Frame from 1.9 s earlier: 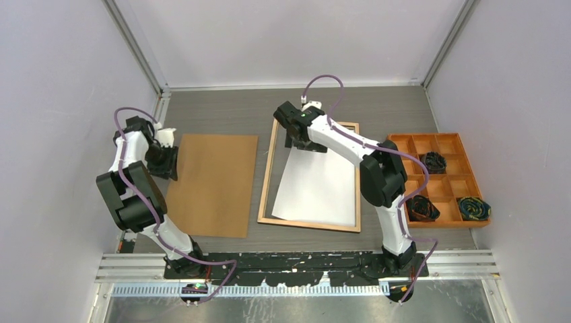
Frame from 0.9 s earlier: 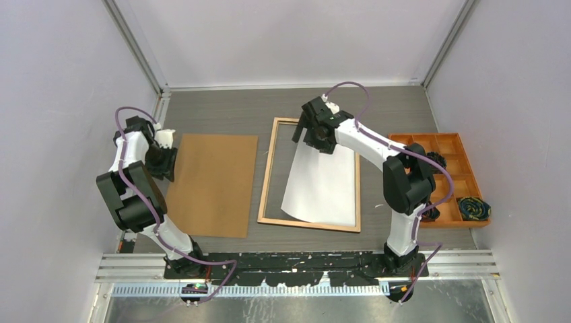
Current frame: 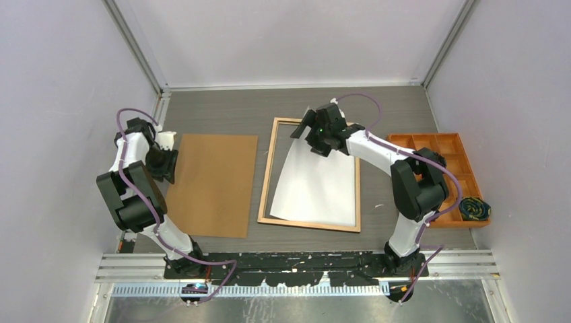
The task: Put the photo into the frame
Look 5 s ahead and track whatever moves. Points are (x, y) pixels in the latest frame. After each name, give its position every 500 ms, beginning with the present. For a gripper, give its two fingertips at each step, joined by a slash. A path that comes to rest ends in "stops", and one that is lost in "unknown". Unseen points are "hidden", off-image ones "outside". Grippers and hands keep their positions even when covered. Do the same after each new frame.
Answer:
brown backing board: (212, 185) (212, 185) (212, 185) (212, 185) (212, 185) (212, 185) (209, 184) (203, 180) (202, 172) (204, 170) (211, 158)
robot's left gripper: (164, 181)/(174, 182) (164, 181)/(174, 182) (164, 181)/(174, 182) (152, 183)/(162, 184) (152, 189)/(157, 189) (156, 189)/(159, 189) (160, 188)/(161, 188) (161, 188)/(161, 188) (161, 188)/(162, 188) (167, 188)/(167, 188) (177, 160)/(197, 165)
robot's right gripper: (293, 136)/(312, 149) (292, 137)/(310, 150) (291, 132)/(306, 146) (267, 144)/(287, 154) (230, 168)/(254, 172) (234, 173)/(257, 177) (228, 172)/(250, 178) (228, 159)/(244, 171) (219, 125)/(224, 143) (212, 145)/(218, 161) (236, 156)/(236, 156)

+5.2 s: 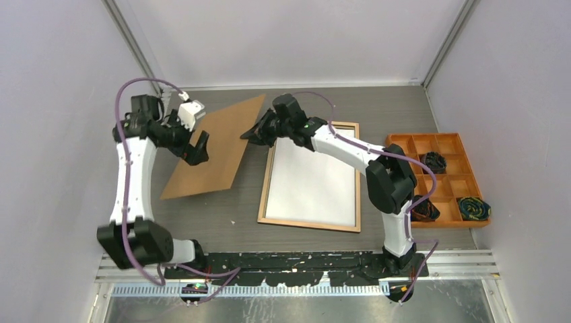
brown backing board: (217, 147) (234, 123) (231, 132) (231, 134) (236, 140) (243, 148) (235, 149) (225, 141) (240, 132) (256, 145) (293, 151)
robot's left gripper: (190, 142)/(209, 157) (194, 150)/(209, 179) (192, 148)/(203, 168) (195, 152)/(195, 152) (200, 153)/(201, 153) (206, 160)/(206, 160) (206, 161)/(206, 162) (196, 124)/(211, 155) (172, 87)/(202, 106) (161, 78)/(193, 90) (181, 126)/(203, 131)
robot's right gripper: (243, 138)/(243, 138) (256, 119)/(256, 119) (253, 127)/(254, 127) (250, 126)/(255, 137) (284, 137)/(299, 130) (274, 170)/(279, 146) (260, 161)/(264, 143) (254, 142)/(254, 142) (268, 124)/(268, 124) (282, 124)/(282, 124) (330, 131)/(330, 132)

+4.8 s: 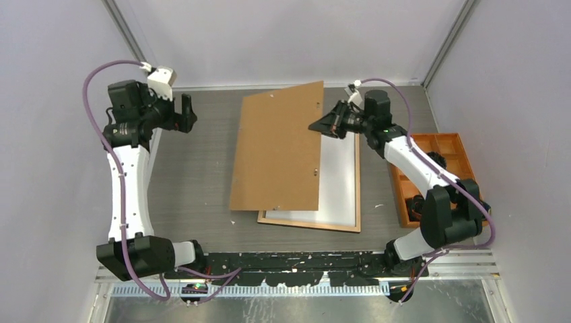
brown backing board: (279, 148) (322, 158) (321, 165) (317, 161) (315, 158) (314, 157) (313, 158) (312, 159) (311, 162) (310, 165) (306, 166)
robot's left gripper: (169, 109)/(196, 116) (211, 137)/(228, 143) (228, 147)/(241, 155) (227, 149)/(241, 158) (227, 151)/(240, 160) (226, 153)/(239, 162) (225, 154)/(238, 164) (224, 154)/(237, 163) (224, 154)/(237, 163) (225, 154)/(238, 164) (227, 158)/(239, 168)
robot's right gripper: (310, 127)/(311, 127) (355, 139)/(355, 140) (353, 144)/(353, 145) (350, 137)/(350, 137) (346, 136)/(346, 137) (343, 135)/(343, 136) (343, 136)/(343, 136) (342, 137)/(342, 137) (341, 141)/(341, 142) (341, 146)/(341, 146) (339, 145)/(339, 146)

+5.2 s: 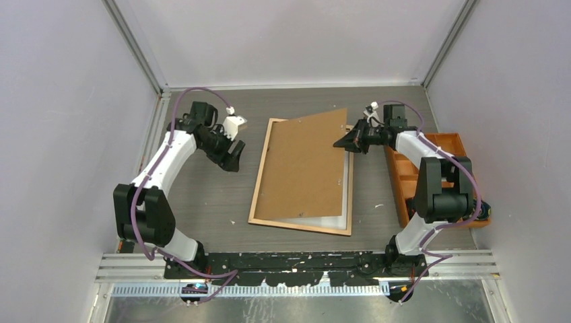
brown backing board: (304, 166) (294, 173) (294, 176) stops
wooden picture frame: (305, 176) (294, 178) stops
robot's left gripper: (226, 159)/(239, 169) (225, 165)/(237, 175) (223, 168)/(236, 179) (223, 168)/(235, 179) (222, 166)/(237, 178) (237, 177)/(245, 180) (245, 188)/(247, 189) stops
robot's right gripper: (334, 147)/(334, 147) (322, 152)/(326, 157) (318, 153)/(333, 164) (317, 155)/(337, 166) (327, 133)/(349, 143) (270, 170)/(286, 172) (253, 199)/(263, 198) (247, 196)/(256, 196) (245, 197)/(254, 196) (244, 198)/(251, 198) (243, 197)/(248, 197)

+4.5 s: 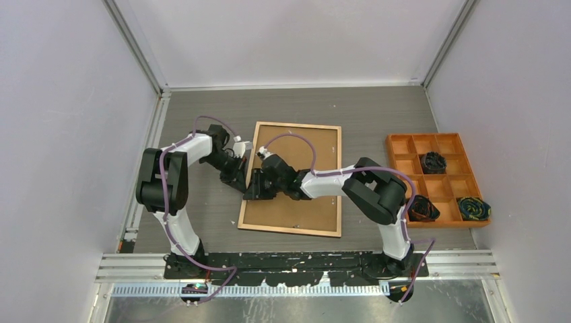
robot's left gripper: (246, 192)/(247, 192) (246, 192)/(247, 192) (243, 187)/(243, 187) (241, 188)/(243, 188) (243, 191)/(243, 191) (243, 191)/(243, 191) (243, 191)/(243, 191) (241, 185)/(244, 185) (245, 164)/(249, 164) stops
robot's right gripper: (244, 198)/(251, 198) (242, 197)/(248, 197) (245, 198)/(251, 199) (244, 197)/(250, 198) (242, 199)/(248, 200) (242, 199)/(248, 200) (241, 197)/(247, 198) (244, 184)/(254, 187) (264, 145)/(272, 150) (254, 151)/(260, 155) (253, 152)/(259, 155)

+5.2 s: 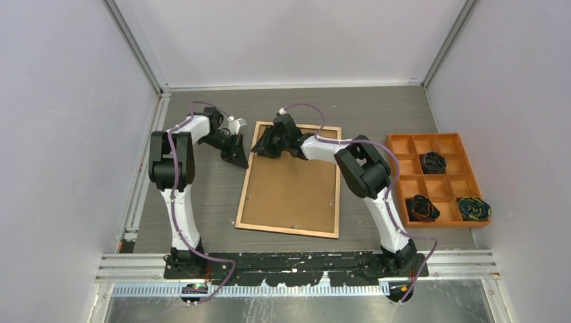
brown backing board: (293, 178) (293, 178) (293, 178) (293, 178) (293, 178) (293, 178) (293, 179) (293, 180) (291, 181) (287, 184) (285, 188)
wooden picture frame: (293, 178) (293, 178) (293, 178) (293, 178) (293, 178) (293, 178) (293, 179) (293, 180) (291, 181) (287, 184) (285, 188)
robot's left gripper: (248, 167)/(249, 167) (248, 167)/(249, 167) (248, 167)/(249, 167) (248, 167)/(249, 167) (248, 167)/(248, 167) (248, 167)/(248, 167) (248, 167)/(248, 167) (244, 178)/(245, 179) (242, 197)/(242, 197) (259, 215)/(260, 217) (254, 194)/(257, 201)
robot's right gripper: (253, 151)/(258, 154) (251, 149)/(257, 153) (267, 141)/(273, 145) (284, 133)/(291, 137) (285, 131)/(292, 135) (285, 128)/(292, 132) (287, 127)/(294, 131) (328, 110)/(345, 124) (324, 127)/(340, 142) (275, 112)/(290, 123) (300, 106)/(317, 119)

